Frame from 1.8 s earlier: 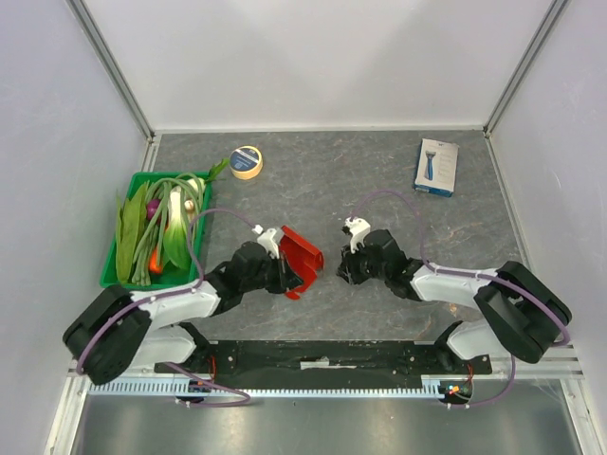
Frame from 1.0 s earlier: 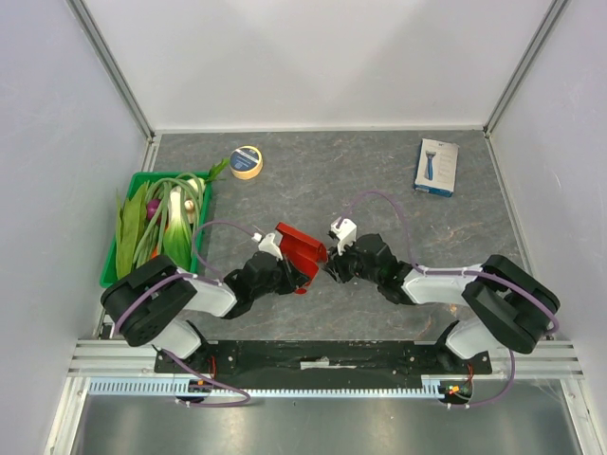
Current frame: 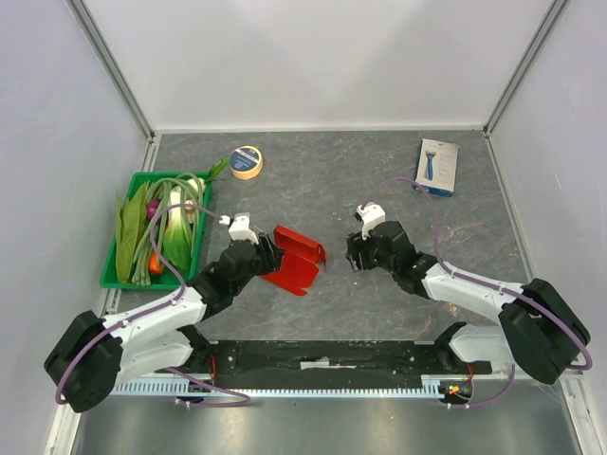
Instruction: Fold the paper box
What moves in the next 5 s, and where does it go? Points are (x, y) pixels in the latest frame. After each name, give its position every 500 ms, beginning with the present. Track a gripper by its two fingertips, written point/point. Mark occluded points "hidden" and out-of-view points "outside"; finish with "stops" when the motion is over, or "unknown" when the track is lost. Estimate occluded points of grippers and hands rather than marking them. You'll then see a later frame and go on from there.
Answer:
robot's left gripper: (267, 251)/(282, 250) (262, 248)/(272, 248) (269, 247)/(277, 247) (267, 246)/(280, 245) (274, 245)/(284, 246) (273, 239)/(282, 240) (279, 231)/(283, 232) (283, 229)/(283, 229) stops
robot's right gripper: (347, 254)/(364, 246) (335, 261)/(348, 252) (321, 268)/(336, 256) (335, 247)/(335, 247) (339, 243)/(339, 243) (339, 241)/(339, 241) (337, 242)/(337, 242) (340, 236)/(354, 229) (348, 241)/(356, 238) (328, 240)/(333, 235) (325, 248)/(331, 240)

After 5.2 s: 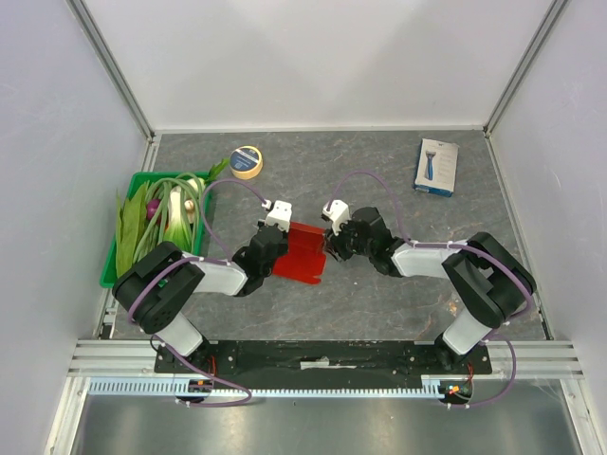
red paper box: (300, 252) (301, 249) (303, 246) (304, 244) (305, 244) (307, 244) (308, 245) (319, 247) (320, 249) (319, 251) (317, 253)
robot's left gripper: (281, 227)/(281, 227) (280, 228)/(280, 228) (279, 228)/(279, 228) (280, 228)/(280, 228) (281, 228)/(281, 228) (280, 229)/(280, 229) (284, 233)/(284, 233) (294, 238)/(294, 238) (297, 241)/(297, 241) (292, 240)/(292, 240) (290, 240)/(290, 240)
robot's right gripper: (324, 247)/(330, 240) (322, 239)/(330, 231) (318, 236)/(328, 227) (324, 227)/(324, 227) (318, 225)/(326, 220) (319, 221)/(323, 219) (324, 218)/(327, 217) (337, 219)/(340, 219) (340, 225)/(343, 224) (334, 228)/(351, 221) (337, 226)/(362, 220)

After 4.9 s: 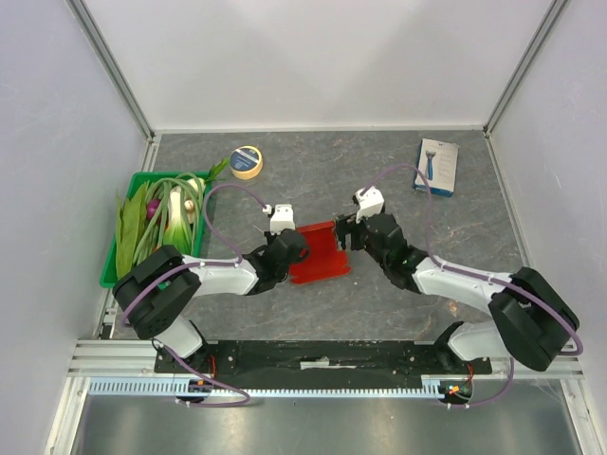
red paper box: (317, 253) (317, 255) (319, 251) (338, 229) (359, 215) (348, 230) (359, 235) stops
robot's left gripper: (290, 240)/(290, 240) (290, 244)/(290, 244) (290, 245)/(297, 245) (290, 255)/(304, 259) (269, 223)/(286, 223) (278, 227)/(290, 227) (270, 229)/(282, 229) (268, 230)/(282, 229) (271, 229)/(289, 227) (303, 238)/(320, 249) (300, 248)/(321, 263)
robot's right gripper: (335, 228)/(360, 220) (338, 265)/(359, 270) (333, 271)/(334, 272) (354, 233)/(354, 233) (384, 218)/(384, 218) (369, 226)/(369, 226) (352, 222)/(356, 213) (358, 188)/(390, 169) (448, 198)/(486, 200) (470, 254)/(498, 275) (455, 290)/(481, 311)

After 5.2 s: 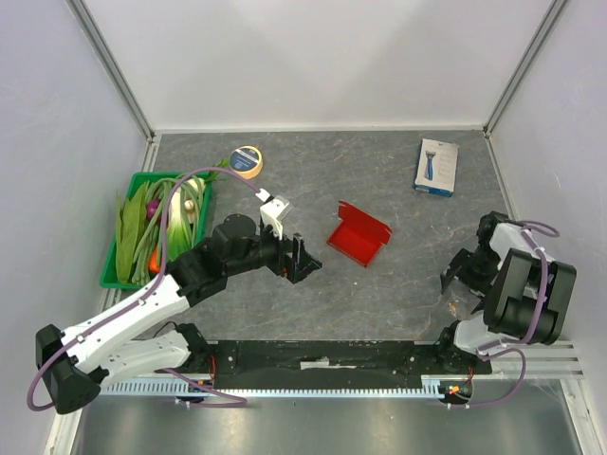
red paper box: (359, 235) (359, 235) (359, 235) (359, 235) (359, 235) (359, 235) (359, 235) (359, 234) (359, 233) (336, 229) (325, 234)
small clear plastic bag: (453, 306) (436, 302) (417, 289) (378, 260) (356, 241) (361, 235) (361, 234) (361, 234) (362, 234) (337, 235) (315, 242)
robot's left gripper: (299, 247)/(320, 262) (299, 247)/(321, 262) (297, 244)/(318, 258) (279, 229)/(301, 236) (272, 245)/(290, 248) (290, 232)/(309, 231) (318, 208)/(331, 213) (335, 201)/(343, 212) (342, 206)/(343, 208) (315, 202)/(318, 204) (276, 209)/(287, 212)
robot's right gripper: (445, 293)/(472, 311) (435, 295)/(445, 301) (422, 283)/(423, 284) (377, 249)/(378, 249) (348, 230)/(359, 228) (369, 213)/(392, 209) (389, 235)/(402, 232) (382, 230)/(394, 227) (378, 229)/(384, 227) (358, 224)/(359, 223) (341, 223)/(341, 223)

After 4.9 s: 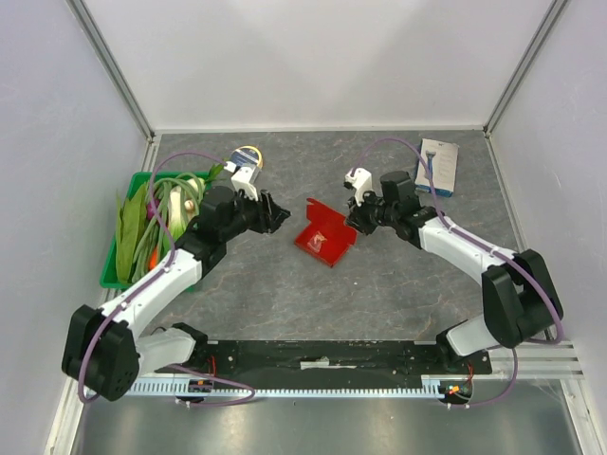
red paper box: (326, 233) (312, 242) (309, 243) (310, 243) (310, 243) (310, 244) (313, 246) (314, 247) (316, 245) (319, 243) (322, 243)
small clear plastic bag: (317, 242) (303, 249) (301, 250) (301, 250) (302, 249) (302, 250) (304, 252) (306, 253) (309, 253) (314, 252) (318, 251)
robot's left gripper: (277, 209)/(289, 212) (269, 212)/(285, 216) (264, 213)/(279, 216) (277, 219)/(286, 225) (282, 223)/(288, 227) (283, 217)/(291, 222) (290, 223)/(293, 226) (289, 223)/(295, 228) (294, 228)/(294, 228) (293, 226)/(293, 226) (299, 222)/(299, 222)
robot's right gripper: (345, 222)/(345, 222) (324, 227)/(324, 226) (341, 232)/(353, 218) (337, 235)/(345, 226) (334, 236)/(338, 231) (333, 236)/(336, 232) (334, 238)/(335, 236) (339, 240)/(339, 239) (340, 239)/(340, 239) (342, 231)/(342, 231) (346, 229)/(346, 229)

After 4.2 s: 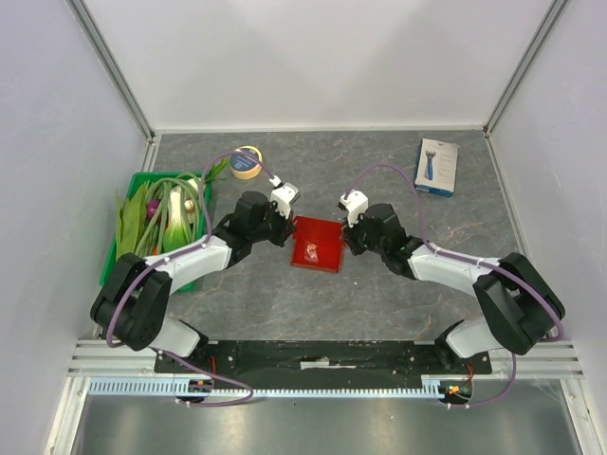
red paper box: (318, 244) (320, 243) (323, 243) (325, 243) (331, 247) (336, 251) (340, 256) (344, 260) (342, 261) (335, 252) (322, 242)
small clear plastic bag: (311, 252) (316, 251) (320, 250) (325, 249) (330, 253) (334, 256) (338, 258) (340, 260) (338, 264) (341, 257) (332, 249)
robot's left gripper: (295, 229)/(295, 229) (296, 219)/(296, 219) (300, 224)/(300, 224) (306, 229)/(306, 229) (314, 233)/(314, 233) (317, 239)/(317, 239) (319, 243)/(319, 243) (324, 253)/(324, 253) (316, 268)/(316, 268) (292, 270)/(318, 271) (271, 245)/(293, 245)
robot's right gripper: (341, 236)/(341, 236) (344, 227)/(344, 227) (347, 226)/(347, 226) (353, 231)/(353, 231) (359, 236)/(359, 236) (362, 239)/(362, 239) (365, 244)/(365, 244) (369, 249)/(369, 249) (367, 253)/(367, 253) (362, 253)/(362, 253) (352, 238)/(352, 238)

